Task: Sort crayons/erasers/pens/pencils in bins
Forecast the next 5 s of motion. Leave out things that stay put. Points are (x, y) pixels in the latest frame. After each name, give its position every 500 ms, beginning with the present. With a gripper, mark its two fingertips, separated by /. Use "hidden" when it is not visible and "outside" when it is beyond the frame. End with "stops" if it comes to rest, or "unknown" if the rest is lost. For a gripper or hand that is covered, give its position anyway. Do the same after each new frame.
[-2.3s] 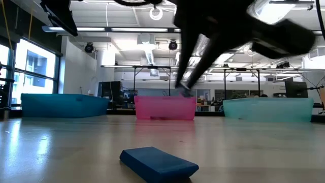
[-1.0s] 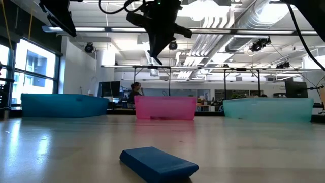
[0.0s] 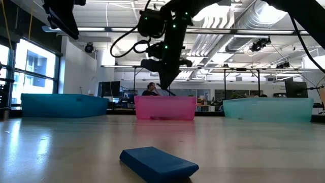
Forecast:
robot's left gripper: (77, 39)/(78, 35) (79, 43)/(80, 39) (79, 43)/(80, 39) (79, 43)/(80, 40) (79, 43)/(80, 40) (79, 43)/(80, 40) (80, 43)/(80, 40) (80, 43)/(79, 40) (80, 43)/(80, 40) (78, 42)/(77, 37) (92, 32)/(86, 21)
robot's right gripper: (165, 88)/(165, 88) (167, 104)/(167, 104) (166, 105)/(169, 105) (164, 87)/(168, 87) (158, 74)/(164, 76) (164, 61)/(174, 66) (142, 4)/(154, 15) outside outside/(173, 3) (215, 24)/(226, 30) (263, 27)/(274, 30)

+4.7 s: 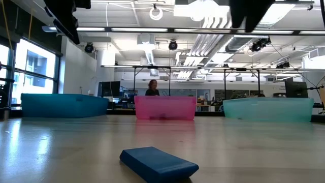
robot's left gripper: (78, 43)/(77, 37) (103, 21)/(94, 7) outside (122, 5)/outside (140, 5)/outside (160, 61)/(125, 53) (184, 80)/(147, 79) (171, 143)/(117, 170) (169, 166)/outside (155, 172)/(135, 181) (147, 174)/(135, 179)
robot's right gripper: (237, 30)/(247, 34) (275, 17)/(286, 19) (255, 6)/(264, 9) (230, 16)/(240, 18) (219, 28)/(227, 30) (217, 29)/(225, 30) (216, 30)/(224, 31) (216, 30)/(224, 31) (214, 29)/(222, 31) (215, 29)/(224, 30) (230, 1)/(238, 4)

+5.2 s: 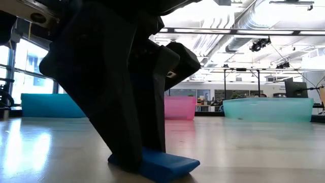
blue eraser: (154, 163) (217, 82) (265, 17) hidden hidden hidden hidden hidden hidden hidden hidden
robot's left gripper: (156, 157)/(145, 160) (213, 87)/(209, 84) (261, 13)/(263, 4) outside outside outside outside outside outside outside outside

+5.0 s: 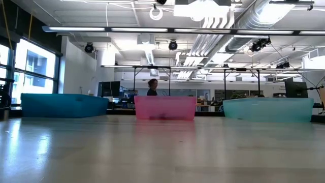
blue eraser: hidden (229, 2) (222, 1) (247, 13) (267, 47) (262, 79) hidden hidden hidden hidden hidden
robot's left gripper: outside (151, 8)/outside (154, 3)/outside (157, 9)/(158, 4) (156, 12)/(157, 6) (155, 14)/(157, 9) (156, 11)/(158, 5) outside outside (108, 8)/outside (86, 4)/outside
robot's right gripper: outside outside outside (246, 10)/(246, 10) (270, 44)/(270, 44) (261, 83)/(261, 83) (257, 95)/(257, 95) (254, 99)/(257, 100) (243, 89)/(252, 93) (218, 54)/(224, 59) (208, 27)/(212, 34)

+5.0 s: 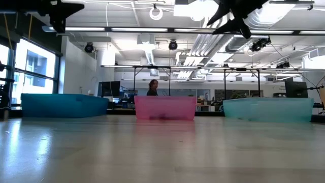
robot's left gripper: (86, 5)/outside (87, 31)/(83, 23) (89, 42)/(88, 39) (89, 45)/(89, 45) stops
robot's right gripper: (207, 26)/(212, 33) (208, 17)/(212, 26) outside outside/(250, 7) (244, 34)/(243, 42) (251, 45)/(248, 54) (251, 47)/(248, 56) stops

